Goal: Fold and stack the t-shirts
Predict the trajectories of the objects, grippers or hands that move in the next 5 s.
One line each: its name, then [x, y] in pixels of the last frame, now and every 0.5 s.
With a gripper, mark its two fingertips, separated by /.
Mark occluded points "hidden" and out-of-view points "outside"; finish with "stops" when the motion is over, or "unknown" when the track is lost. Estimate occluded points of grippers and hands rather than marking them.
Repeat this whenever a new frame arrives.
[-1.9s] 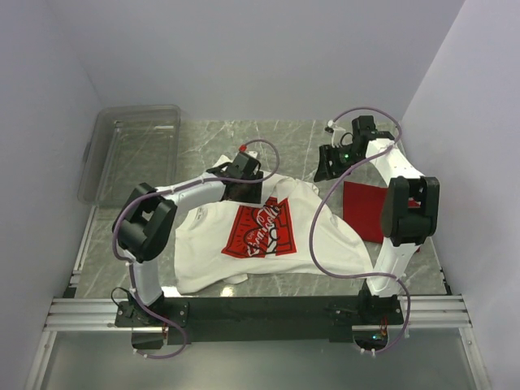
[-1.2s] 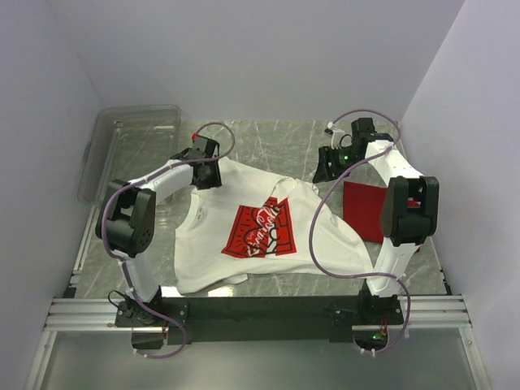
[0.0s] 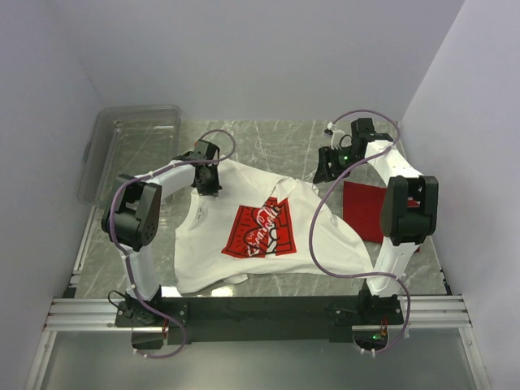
white Coca-Cola t-shirt: [260, 231] [260, 231] [255, 231] [250, 232] [250, 232] [250, 232] [250, 232] [255, 230] [265, 228] [268, 225] [276, 214]
robot's left gripper: [217, 195]/[217, 195] [208, 186]/[208, 186] [205, 190]/[205, 190] [206, 191]/[206, 191] [205, 193]/[205, 193] [205, 193]/[205, 193] [205, 192]/[205, 192] [204, 192]/[204, 192] [197, 182]/[197, 182] [191, 170]/[191, 170] [174, 143]/[174, 143]
robot's right gripper: [313, 182]/[323, 181] [307, 193]/[313, 191] [282, 240]/[282, 235] [299, 214]/[305, 207] [294, 227]/[300, 221] [299, 205]/[308, 200] [295, 212]/[303, 208] [309, 196]/[309, 196] [343, 166]/[343, 166] [362, 163]/[362, 163] [380, 145]/[380, 145]

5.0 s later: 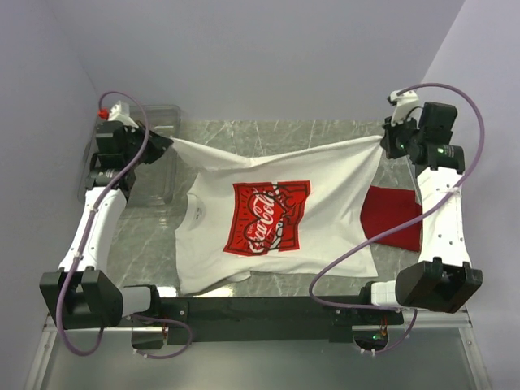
white Coca-Cola t-shirt: [276, 214] [287, 199] [268, 162] [257, 161] [267, 192] [270, 213] [270, 210] [270, 209] [271, 212] [270, 215] [270, 217]
robot's left gripper: [171, 141]/[171, 141] [158, 111]/[158, 111] [111, 55]/[111, 55] outside [84, 24]/[84, 24] [192, 114]/[192, 114] [196, 101]/[196, 101] [199, 103]/[199, 103] [204, 116]/[204, 116] [197, 120]/[197, 120] [197, 131]/[197, 131]
robot's right gripper: [382, 142]/[382, 142] [400, 131]/[400, 131] [440, 81]/[440, 81] outside [444, 78]/[444, 78] [358, 147]/[358, 147] [359, 133]/[359, 133] [360, 134]/[360, 134] [353, 139]/[353, 139] [359, 146]/[359, 146] [361, 150]/[361, 150]

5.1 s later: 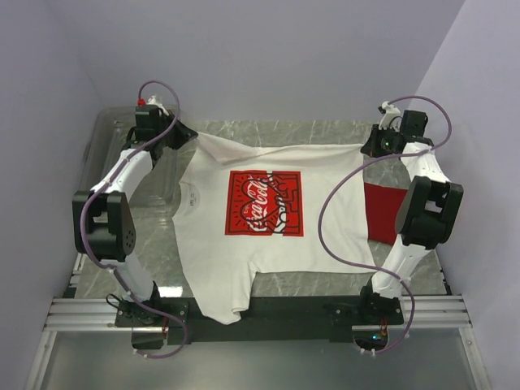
white Coca-Cola t-shirt: [270, 217] [270, 219] [278, 217] [297, 215] [288, 177] [286, 171] [269, 141] [277, 156] [286, 173] [295, 191] [296, 194]
robot's left gripper: [197, 134]/[197, 134] [196, 138]/[196, 138] [185, 134]/[185, 134] [192, 133]/[192, 133] [183, 95]/[183, 95] [167, 76]/[167, 76] [108, 25]/[108, 25] [187, 110]/[187, 110] [182, 101]/[182, 101] [185, 104]/[185, 104] [187, 105]/[187, 105]
robot's right gripper: [362, 150]/[362, 150] [361, 155]/[361, 155] [388, 135]/[388, 135] [387, 147]/[387, 147] [390, 130]/[390, 130] [399, 114]/[399, 114] [442, 76]/[442, 76] [402, 115]/[402, 115] [384, 125]/[384, 125] [377, 126]/[377, 126] [375, 127]/[375, 127]

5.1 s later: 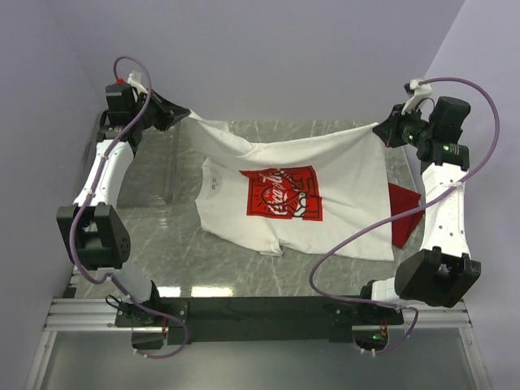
white Coca-Cola t-shirt: [296, 195] [296, 207] stops
robot's left gripper: [189, 111]/[189, 111] [212, 169]/[212, 169] [216, 192]/[219, 191] [209, 164]/[219, 162] [186, 166]/[197, 172] [198, 200]/[208, 213] [195, 200]/[203, 207] [198, 195]/[208, 203] [195, 206]/[204, 212] [192, 201]/[195, 203] [194, 186]/[194, 186]
robot's right gripper: [374, 129]/[374, 129] [363, 169]/[363, 169] [360, 183]/[360, 183] [360, 183]/[360, 183] [357, 185]/[357, 185] stops

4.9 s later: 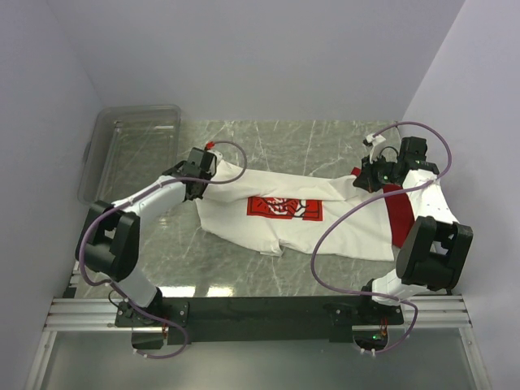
white Coca-Cola t-shirt: [296, 211] [296, 211] [296, 210] [284, 182] [249, 144] [250, 184] [290, 216] [281, 212] [279, 206] stops
robot's left gripper: [191, 189]/[192, 189] [195, 181]/[195, 181] [201, 177]/[201, 177] [153, 96]/[153, 96] outside outside [191, 96]/[191, 96] [205, 103]/[205, 103] [199, 82]/[199, 82] [200, 95]/[200, 95] [199, 110]/[199, 110]
robot's right gripper: [353, 183]/[353, 183] [354, 183]/[354, 183] [358, 176]/[358, 176] [423, 90]/[423, 90] outside [485, 50]/[485, 50] [388, 131]/[388, 131] [370, 137]/[370, 137] [373, 128]/[373, 128] [367, 123]/[367, 123] [364, 134]/[364, 134]

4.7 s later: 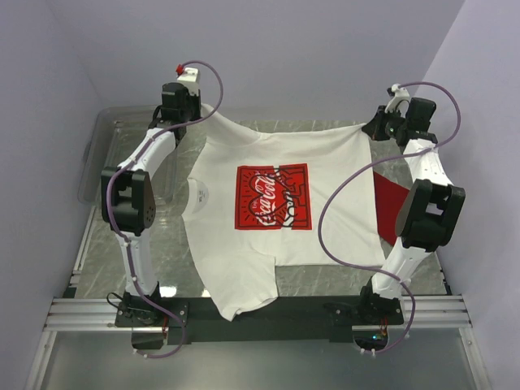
robot's left gripper: [200, 106]/[200, 106] [199, 114]/[199, 114] [201, 124]/[201, 124] [199, 126]/[199, 126] [201, 127]/[201, 127] [202, 117]/[202, 117] [204, 120]/[204, 120] [203, 136]/[203, 136] [201, 144]/[201, 144] [208, 155]/[208, 155] [206, 165]/[206, 165]
robot's right gripper: [363, 128]/[363, 128] [363, 137]/[363, 137] [363, 140]/[363, 140] [363, 139]/[363, 139] [363, 135]/[363, 135] [363, 130]/[363, 130] [361, 138]/[361, 138] [362, 143]/[362, 143] [362, 144]/[362, 144] stops

